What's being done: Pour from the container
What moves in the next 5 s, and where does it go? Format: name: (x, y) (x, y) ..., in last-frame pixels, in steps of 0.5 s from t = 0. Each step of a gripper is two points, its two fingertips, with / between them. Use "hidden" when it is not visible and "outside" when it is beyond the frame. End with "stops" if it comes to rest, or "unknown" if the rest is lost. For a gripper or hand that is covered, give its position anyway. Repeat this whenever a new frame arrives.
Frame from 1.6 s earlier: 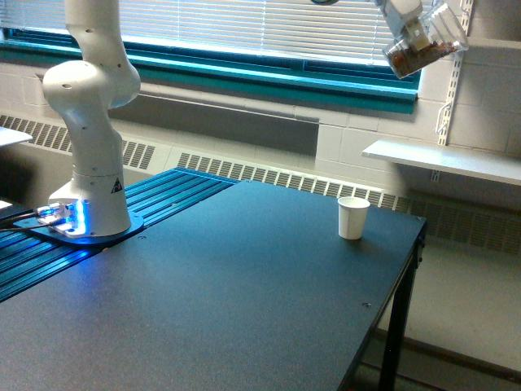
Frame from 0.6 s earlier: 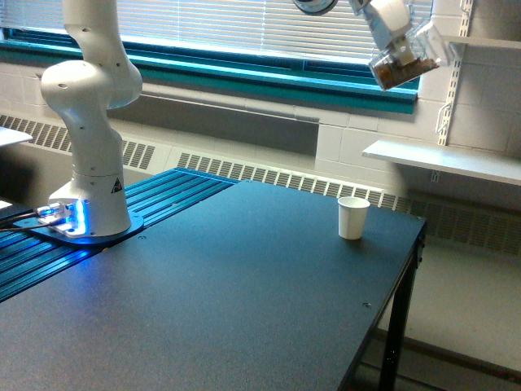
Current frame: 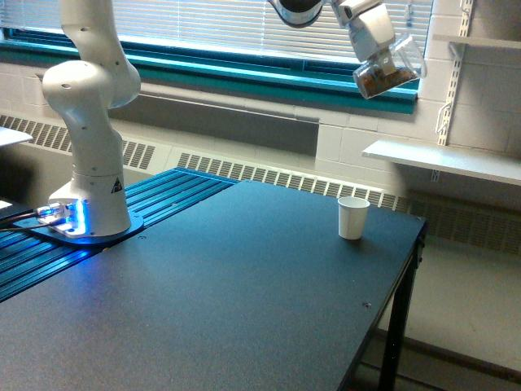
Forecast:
clear plastic container: (390, 68) (376, 84) (362, 101) (351, 116) (340, 134) (334, 146) (330, 155) (326, 164) (324, 170) (325, 173) (325, 175)
gripper: (389, 75)/(388, 76) (374, 92)/(373, 92) (360, 108)/(359, 108) (349, 123)/(348, 123) (338, 139)/(337, 139) (331, 150)/(330, 150) (328, 159)/(327, 159) (323, 169)/(322, 168) (320, 176)/(319, 175) (321, 177)/(320, 177) (321, 180)/(320, 179)

